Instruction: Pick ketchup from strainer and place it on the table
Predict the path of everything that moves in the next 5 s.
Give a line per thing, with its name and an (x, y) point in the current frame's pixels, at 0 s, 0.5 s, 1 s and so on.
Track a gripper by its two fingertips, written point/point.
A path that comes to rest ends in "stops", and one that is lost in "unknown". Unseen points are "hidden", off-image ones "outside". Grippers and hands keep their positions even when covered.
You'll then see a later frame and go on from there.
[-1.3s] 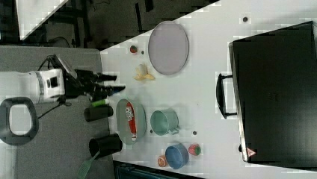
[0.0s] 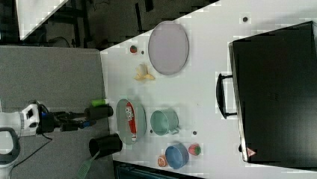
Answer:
red ketchup bottle: (131, 120) (131, 120) (131, 120) (131, 120) (131, 120) (130, 121) (129, 122) (115, 117) (104, 108) (127, 93) (149, 96)
black robot gripper: (88, 115)/(96, 122) (90, 122)/(98, 125) (101, 125)/(108, 126) (117, 125)/(124, 126) (128, 125)/(135, 125) (128, 124)/(134, 124) (127, 123)/(134, 123) (113, 118)/(120, 117) (100, 110)/(108, 109) (123, 95)/(131, 95) (146, 99)/(153, 99)

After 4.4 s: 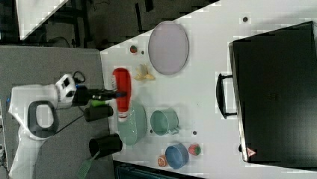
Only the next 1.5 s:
red ketchup bottle: (122, 92) (144, 95) (167, 98) (189, 101)
black robot gripper: (119, 94)/(127, 94) (141, 98)/(149, 98) (164, 102)/(171, 102) (186, 106)/(193, 106)

